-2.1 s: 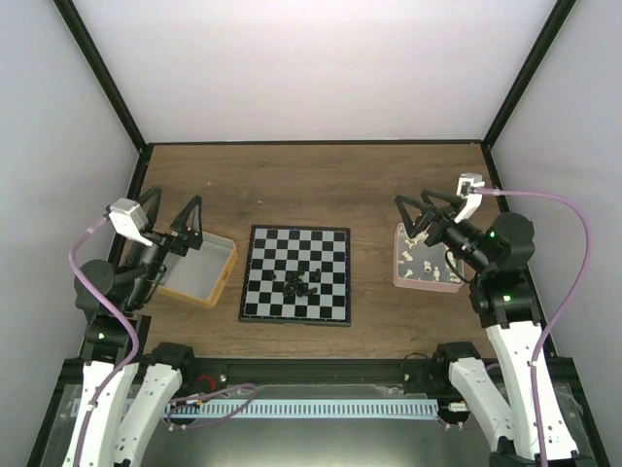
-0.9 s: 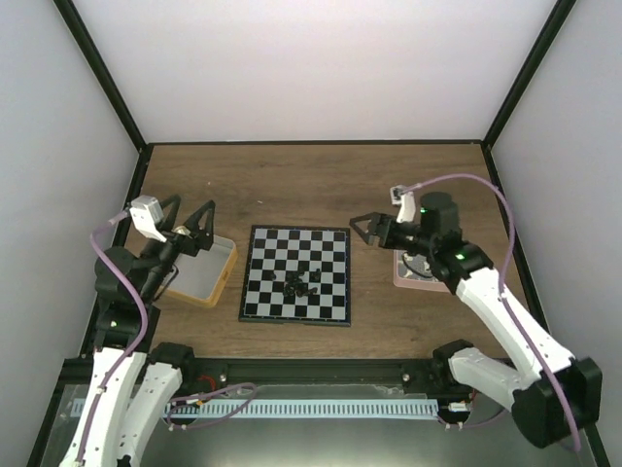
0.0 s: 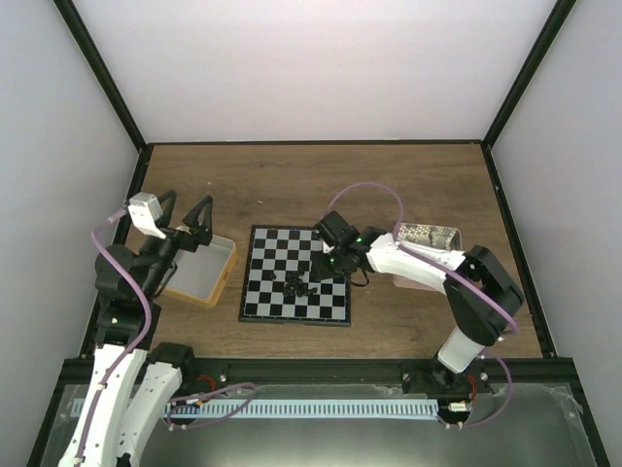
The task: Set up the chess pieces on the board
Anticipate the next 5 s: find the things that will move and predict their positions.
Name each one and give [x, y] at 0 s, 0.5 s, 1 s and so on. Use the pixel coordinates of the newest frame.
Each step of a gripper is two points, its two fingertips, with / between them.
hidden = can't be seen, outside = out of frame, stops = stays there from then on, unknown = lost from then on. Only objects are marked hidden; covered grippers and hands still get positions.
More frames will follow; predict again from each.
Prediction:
robot's left gripper: [175, 190]/[210, 197] [176, 191]/[211, 198] [176, 191]/[211, 198] [177, 191]/[212, 197] [178, 191]/[213, 196] [178, 191]/[213, 196] [177, 190]/[213, 195] [180, 190]/[214, 195] [182, 190]/[216, 195] [199, 203]/[231, 208] [194, 195]/[227, 201]
robot's right gripper: [312, 271]/[325, 269] [314, 272]/[323, 270] [317, 266]/[321, 265] [326, 248]/[330, 248] [338, 236]/[342, 236] [336, 234]/[342, 234] [333, 230]/[342, 230] [337, 233]/[343, 232] [333, 232]/[344, 231] [312, 228]/[326, 226] [294, 262]/[304, 259]

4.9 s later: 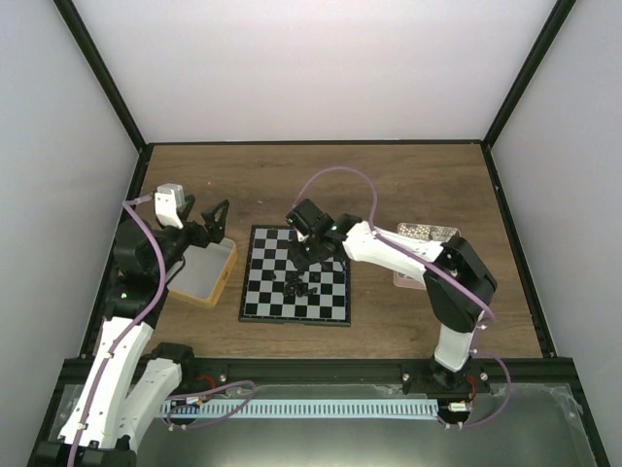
black chess piece: [301, 271] [301, 271] [301, 271] hidden hidden hidden hidden [286, 246] stops
robot's left gripper: [194, 195]/[227, 201] [195, 195]/[228, 203] [194, 195]/[227, 203] [178, 195]/[215, 198] [175, 196]/[212, 198] [175, 196]/[212, 198] [175, 196]/[212, 198] [175, 196]/[212, 198] [220, 205]/[245, 206] [272, 228]/[285, 229] [279, 240]/[288, 240]
robot's right gripper: [291, 258]/[302, 254] [298, 269]/[305, 267] [299, 258]/[302, 257] [281, 242]/[284, 241] [275, 241]/[286, 238] [276, 241]/[286, 237] [275, 242]/[287, 237] [281, 241]/[295, 237] [300, 234]/[314, 232] [338, 228]/[352, 229] [344, 230]/[358, 232]

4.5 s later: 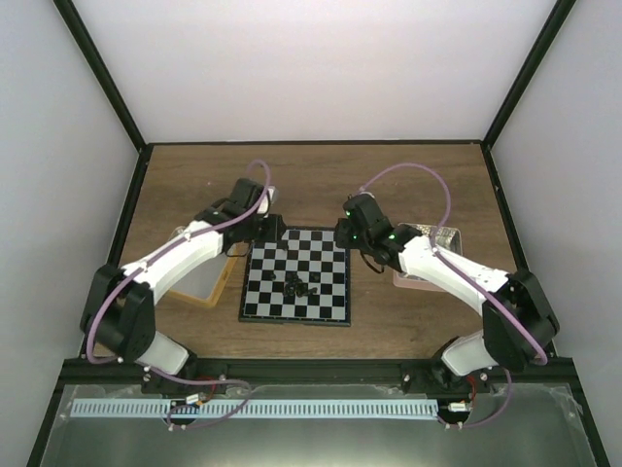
robot's left gripper: [271, 227]/[284, 228] [279, 239]/[288, 240] [283, 238]/[286, 238] [284, 232]/[284, 232] [284, 227]/[284, 227] [277, 226]/[288, 228] [255, 249]/[273, 251] [266, 271]/[278, 272] [270, 271]/[273, 271] [262, 236]/[265, 236] [259, 225]/[261, 225]

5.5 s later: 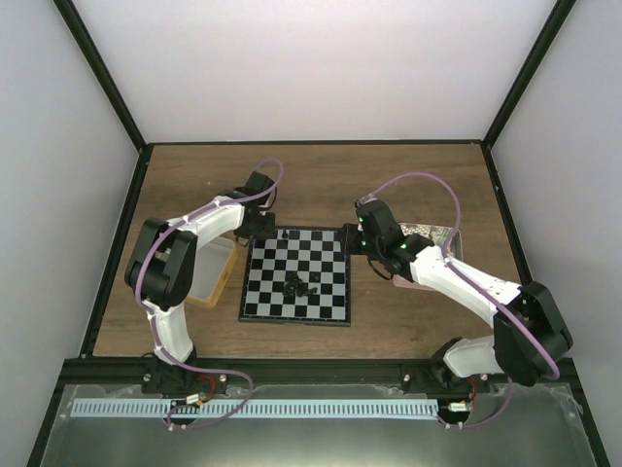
robot's left gripper: [258, 231]/[263, 231] [250, 206]/[263, 207] [216, 184]/[241, 188] [183, 190]/[214, 198] [180, 190]/[210, 197] [171, 190]/[200, 196] stops
robot's right gripper: [339, 233]/[353, 234] [331, 237]/[348, 237] [295, 262]/[312, 258] [293, 273]/[306, 271] [291, 273]/[302, 271] [295, 271]/[299, 270] [303, 249]/[307, 249] [315, 231]/[319, 231] [314, 231]/[318, 230] [309, 228]/[322, 227] [295, 251]/[312, 245]

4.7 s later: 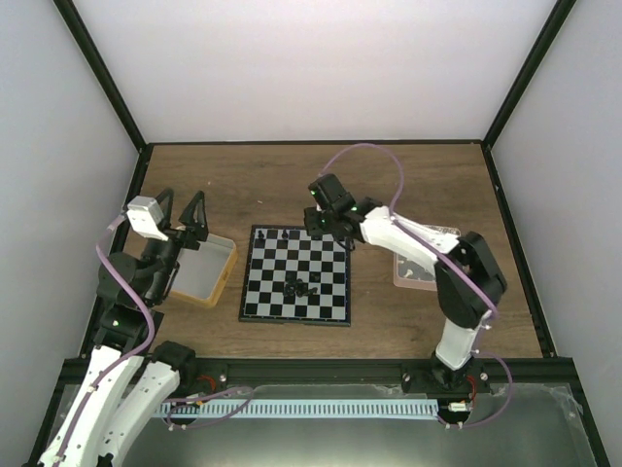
robot's right gripper: [305, 223]/[321, 220] [285, 270]/[301, 263] [283, 280]/[297, 274] [282, 276]/[291, 271] [285, 277]/[290, 274] [291, 261]/[297, 258] [286, 272]/[298, 267] [291, 277]/[297, 274] [295, 261]/[299, 259] [294, 257]/[300, 255] [289, 254]/[300, 250]

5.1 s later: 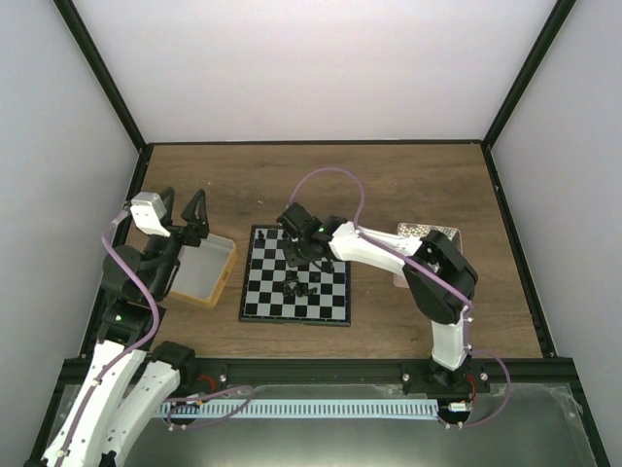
robot's right gripper: [290, 255]/[301, 251] [295, 257]/[300, 255] [289, 229]/[294, 228] [292, 231]/[297, 229] [289, 229]/[300, 226] [287, 239]/[302, 235] [283, 270]/[297, 265] [283, 271]/[295, 267] [285, 272]/[293, 269] [293, 251]/[301, 249] [286, 265]/[298, 259]

